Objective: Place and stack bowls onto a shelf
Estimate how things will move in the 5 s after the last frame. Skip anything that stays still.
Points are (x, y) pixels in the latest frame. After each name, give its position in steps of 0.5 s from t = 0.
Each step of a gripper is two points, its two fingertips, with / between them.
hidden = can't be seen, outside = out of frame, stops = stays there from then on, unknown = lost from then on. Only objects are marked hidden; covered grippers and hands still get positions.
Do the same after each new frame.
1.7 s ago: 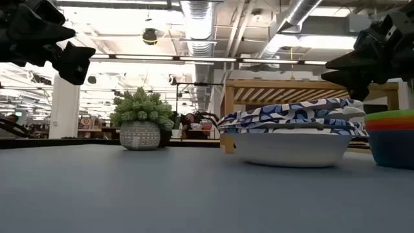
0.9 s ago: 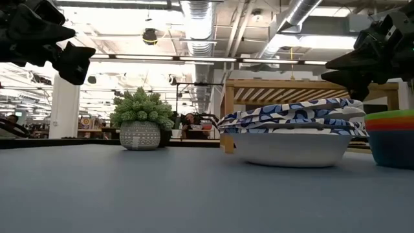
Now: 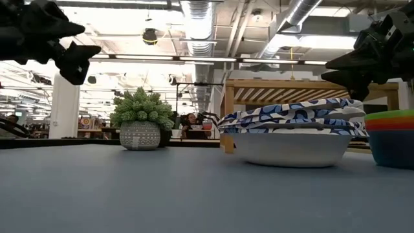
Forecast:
robot's left gripper: (99, 49)/(86, 31) (110, 66)/(109, 49) (110, 64)/(109, 46) outside outside outside outside outside outside outside outside
robot's right gripper: (325, 68)/(321, 79) (323, 61)/(322, 76) (326, 39)/(323, 55) outside outside/(355, 11) outside outside (399, 109)/(399, 111) (398, 114)/(398, 116) (405, 117)/(404, 119) (406, 117)/(405, 118)

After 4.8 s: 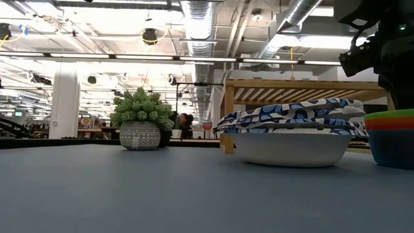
green bowl: (397, 128) (397, 128) (397, 128) (397, 128) (397, 128) (398, 128) (398, 128) (399, 126) (398, 115) (398, 103) (391, 92)
robot's right gripper: (406, 117)/(405, 119) (406, 117)/(405, 118) (406, 117)/(404, 118) outside outside/(412, 123) (412, 123)/(410, 123) outside outside (410, 114)/(410, 114) (406, 99)/(406, 99) (404, 72)/(404, 72)

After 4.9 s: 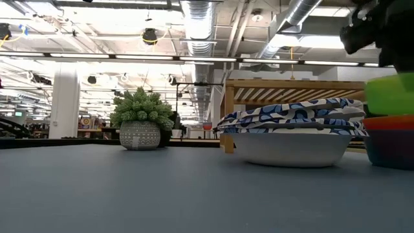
green bowl: (397, 95) (368, 83) (338, 72) (316, 61) (317, 71) (322, 79) (325, 79) stops
robot's right gripper: (411, 87)/(411, 87) (359, 30)/(359, 30) (335, 38)/(335, 38) (335, 57)/(335, 57) (336, 65)/(336, 65) (345, 79)/(347, 79) (347, 75)/(353, 74) (334, 47)/(344, 52) (375, 56)/(381, 62) (407, 102)/(411, 105) outside

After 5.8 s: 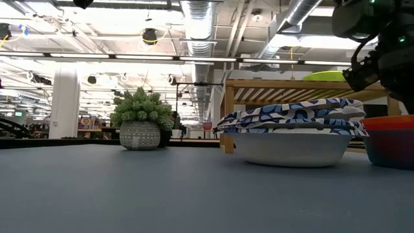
orange bowl: (395, 135) (395, 135) (395, 135) (394, 135) (394, 129) (393, 113) (388, 107) (395, 134) stops
pink bowl: (396, 143) (396, 143) (396, 143) (395, 143) (395, 139) (395, 127) (391, 120) (395, 140) stops
blue bowl: (396, 149) (396, 149) (396, 149) (395, 149) (395, 145) (395, 134) (392, 128) (396, 146) stops
robot's right gripper: outside outside outside outside (409, 105)/(409, 105) outside (407, 70)/(407, 70) outside (409, 91)/outside outside outside

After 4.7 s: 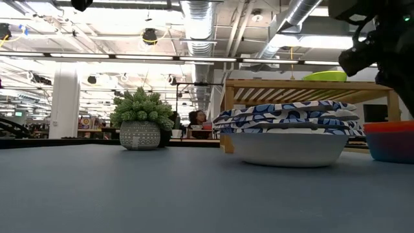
orange bowl: (395, 137) (394, 131) (393, 126) (392, 118) (392, 108) (348, 31) (316, 25) (308, 46) (311, 54) (328, 38) (327, 52)
robot's right gripper: outside outside outside outside outside outside (310, 5)/(310, 5) (302, 46)/(302, 46) (306, 40)/(306, 40) (334, 22)/(334, 22) (329, 36)/(329, 36)

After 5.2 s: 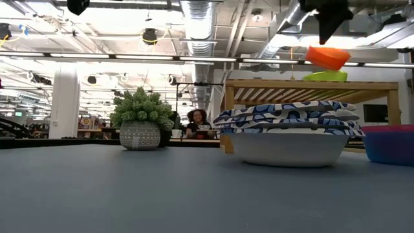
orange bowl: (327, 58) (325, 67) (325, 71) (323, 71) (323, 71) (323, 72) (323, 75) stops
robot's right gripper: (323, 45)/(323, 45) (320, 56)/(320, 56) (319, 60)/(319, 60) (318, 60)/(320, 60) (322, 43)/(325, 43) (307, 66)/(308, 65) (310, 40)/(311, 41) (373, 50)/(374, 54) outside/(411, 104) outside outside

